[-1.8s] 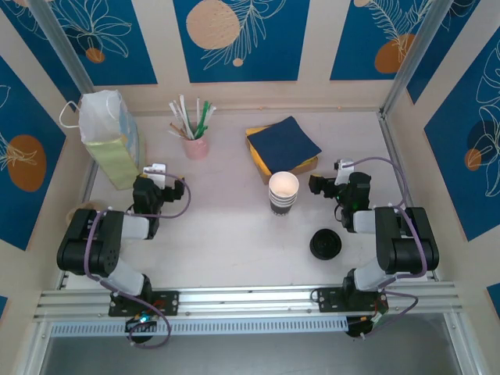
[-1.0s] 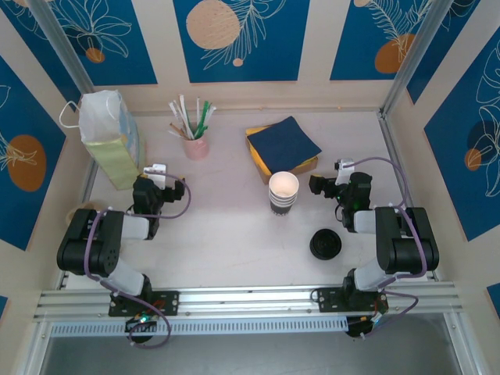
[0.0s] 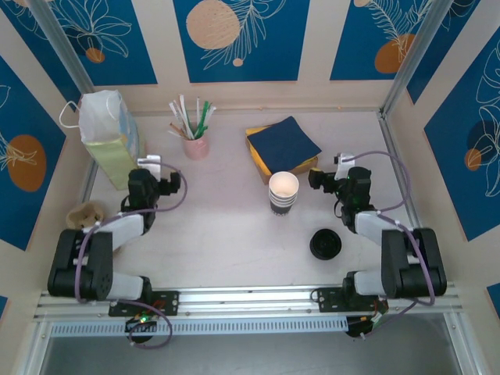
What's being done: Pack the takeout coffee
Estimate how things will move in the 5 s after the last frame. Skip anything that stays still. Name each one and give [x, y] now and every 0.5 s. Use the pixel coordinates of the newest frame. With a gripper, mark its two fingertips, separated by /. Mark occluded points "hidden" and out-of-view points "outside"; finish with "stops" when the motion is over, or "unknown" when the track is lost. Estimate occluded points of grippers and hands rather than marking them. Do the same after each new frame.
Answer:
paper coffee cup: [283, 191] [283, 191] [283, 191] [283, 191] [283, 191] [283, 191] [284, 189] [286, 183] [281, 169] [253, 173] [227, 193]
robot's left gripper: [145, 170]/[173, 171] [140, 160]/[165, 150] [165, 181]/[189, 169] [197, 194]/[225, 189] [203, 194]/[232, 191] [202, 193]/[231, 191] [202, 193]/[231, 192] [202, 192]/[231, 191] [201, 184]/[230, 183] [170, 188]/[201, 183] [155, 206]/[186, 200]
robot's right gripper: [316, 170]/[341, 168] [346, 145]/[369, 160] [322, 152]/[348, 161] [300, 172]/[314, 172] [296, 187]/[305, 187] [295, 187]/[302, 187] [297, 185]/[299, 185] [301, 178]/[302, 178] [303, 164]/[304, 164] [269, 163]/[270, 163] [238, 189]/[239, 189]

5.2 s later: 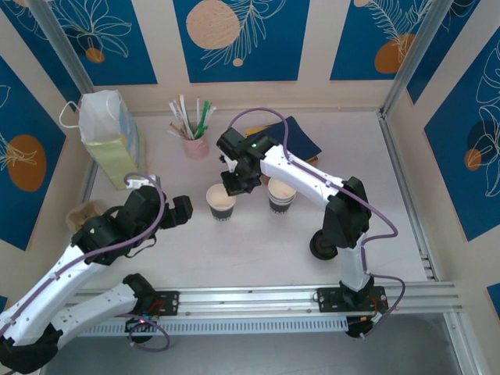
robot's left gripper: [154, 209]/[185, 202] [156, 209]/[187, 203] [157, 208]/[189, 204] [167, 205]/[199, 204] [189, 197]/[219, 198] [199, 196]/[227, 198] [211, 199]/[235, 201] [213, 198]/[237, 199] [213, 198]/[237, 199] stops
robot's right gripper: [234, 193]/[235, 192] [230, 198]/[231, 197] [229, 200]/[233, 198] [227, 197]/[238, 194] [251, 167]/[270, 166] [304, 189]/[321, 194] [332, 229]/[342, 235] [335, 234]/[341, 239] [329, 238]/[335, 243] [317, 233]/[323, 236] [313, 231]/[320, 235]

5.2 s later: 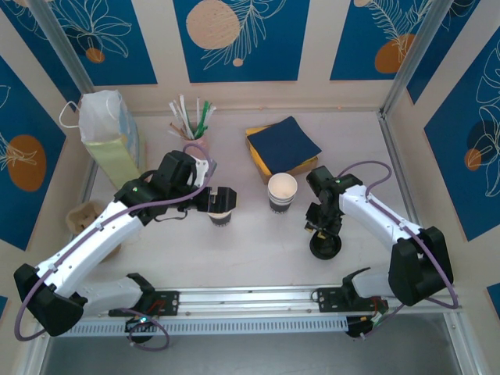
black plastic lid: [326, 244] [326, 245] [327, 245] [328, 238] [327, 214] [299, 188] [271, 162] [250, 145] [240, 142] [230, 140] [227, 141]
robot's left gripper: [209, 197]/[234, 199] [209, 197]/[234, 199] [209, 197]/[234, 199] [209, 197]/[234, 200] [208, 196]/[233, 197] [216, 187]/[239, 182] [223, 171]/[241, 157] [223, 147]/[228, 125] [223, 151]/[226, 127] stops
robot's right gripper: [313, 231]/[320, 234] [313, 233]/[319, 236] [315, 237]/[319, 239] [318, 235]/[320, 236] [316, 205]/[318, 206] [292, 173]/[294, 174] [260, 152]/[261, 153] [245, 143]/[246, 143] [231, 141]/[232, 141] [230, 141]/[230, 141] [227, 142]/[228, 142]

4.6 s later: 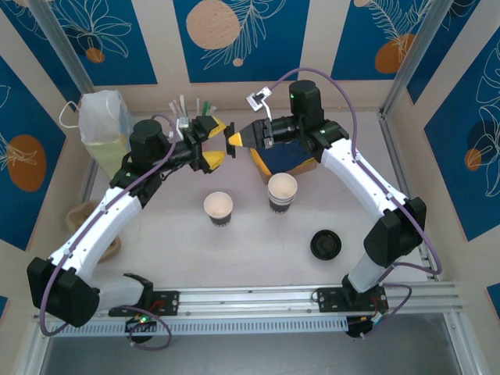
black plastic lid: [230, 140] [227, 141] [226, 142] [225, 146] [224, 151] [219, 166] [213, 185] [213, 195] [215, 198] [217, 201] [218, 203]
robot's left gripper: [224, 151]/[224, 126] [224, 155]/[224, 130] [224, 153]/[223, 131] [224, 151]/[223, 132] [222, 157]/[222, 139] [205, 173]/[214, 159] [200, 188]/[217, 182] [202, 194]/[221, 194] [205, 196]/[225, 199] [205, 199]/[224, 203] [206, 201]/[225, 205]
robot's right gripper: [230, 141]/[230, 141] [226, 143]/[226, 143] [224, 145]/[224, 145] [224, 145]/[224, 144] [228, 145]/[230, 144] [235, 152]/[243, 151] [240, 157]/[249, 158] [244, 160]/[254, 160] [247, 166]/[258, 166] [248, 169]/[261, 168] [249, 171]/[263, 170]

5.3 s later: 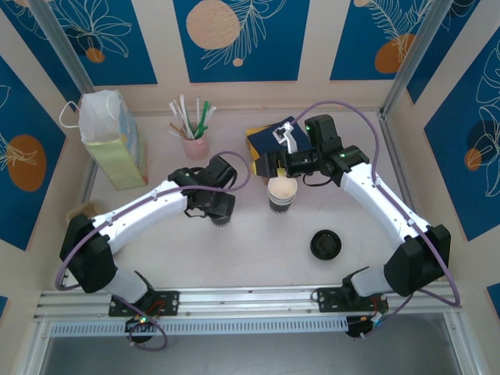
robot's left gripper: [207, 202]/[226, 207] [208, 202]/[227, 207] [209, 201]/[228, 207] [208, 201]/[227, 207] [207, 202]/[227, 208] [207, 202]/[227, 207] [206, 203]/[226, 208] [205, 204]/[225, 210] [203, 204]/[226, 210] [203, 200]/[227, 206] [194, 194]/[217, 196]
robot's right gripper: [252, 170]/[267, 170] [258, 170]/[274, 171] [258, 171]/[275, 172] [258, 171]/[274, 172] [258, 171]/[274, 172] [257, 172]/[274, 173] [257, 172]/[274, 173] [257, 172]/[274, 173] [257, 172]/[273, 173] [256, 173]/[272, 174] [244, 178]/[255, 179]

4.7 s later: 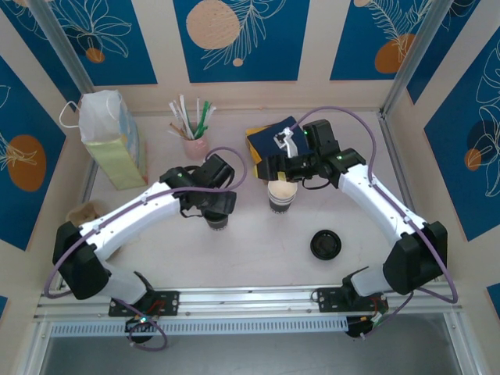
robot's left gripper: [202, 197]/[227, 202] [187, 201]/[208, 201] [187, 208]/[203, 204] [191, 207]/[206, 203] [193, 208]/[208, 204] [195, 208]/[207, 205] [197, 208]/[208, 205] [196, 208]/[207, 205] [198, 203]/[208, 199] stops
robot's right gripper: [254, 174]/[268, 175] [235, 182]/[245, 182] [224, 199]/[234, 198] [225, 205]/[235, 204] [224, 206]/[233, 205] stops

